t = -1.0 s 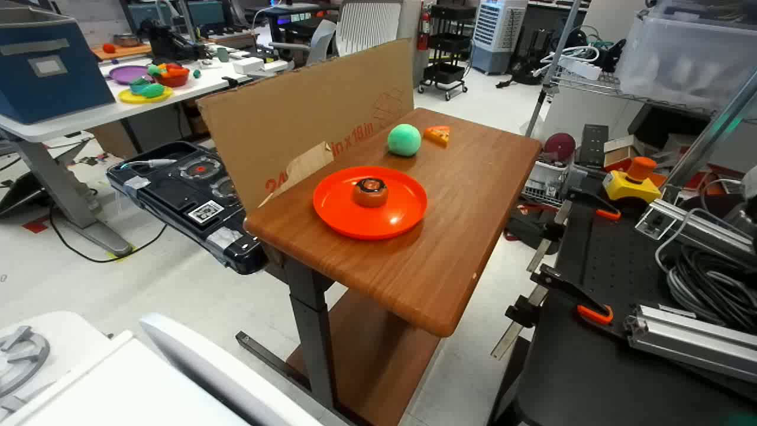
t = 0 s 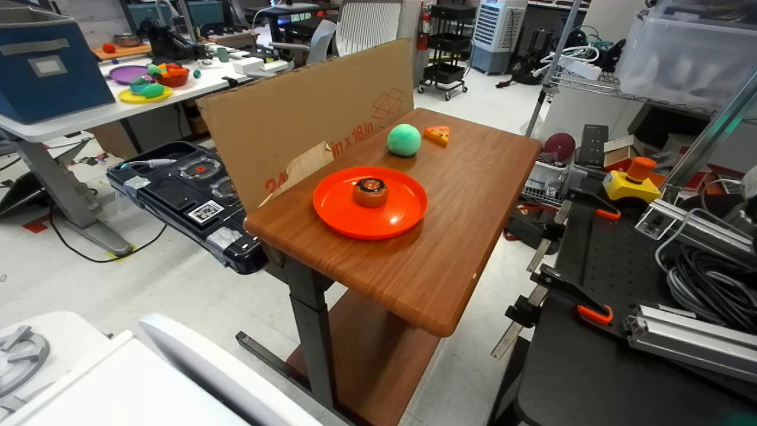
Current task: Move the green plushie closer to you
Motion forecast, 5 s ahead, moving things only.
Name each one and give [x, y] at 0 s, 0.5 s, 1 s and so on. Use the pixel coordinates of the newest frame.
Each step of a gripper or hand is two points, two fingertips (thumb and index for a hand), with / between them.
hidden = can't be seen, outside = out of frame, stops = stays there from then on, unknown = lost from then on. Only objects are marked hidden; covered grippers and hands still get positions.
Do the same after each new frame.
green plush ball: [405, 140] [405, 140] [405, 140] [405, 140] [405, 140] [405, 140] [405, 140] [424, 140] [455, 140] [487, 140] [499, 152]
human hand: outside [730, 86]/[716, 99] [713, 134]/[685, 146] [720, 168]/[687, 183] [718, 189]/[691, 200] outside outside outside outside outside outside
gripper: outside outside outside [450, 22]/[404, 19] [436, 80]/[392, 83] [425, 104]/[383, 109] [420, 121]/[380, 127] [410, 139]/[377, 145] [409, 132]/[396, 135] [484, 135]/[473, 140] [507, 153]/[498, 158]

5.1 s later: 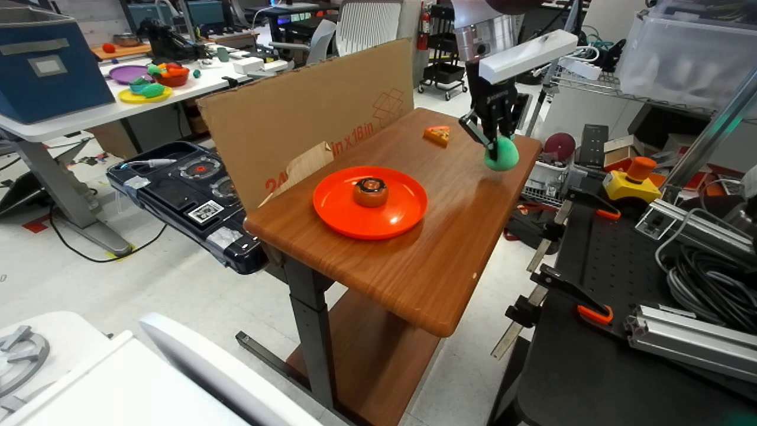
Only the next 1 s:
gripper: [506, 153]/[496, 158] [518, 151]/[490, 164] [541, 134]/[500, 151]

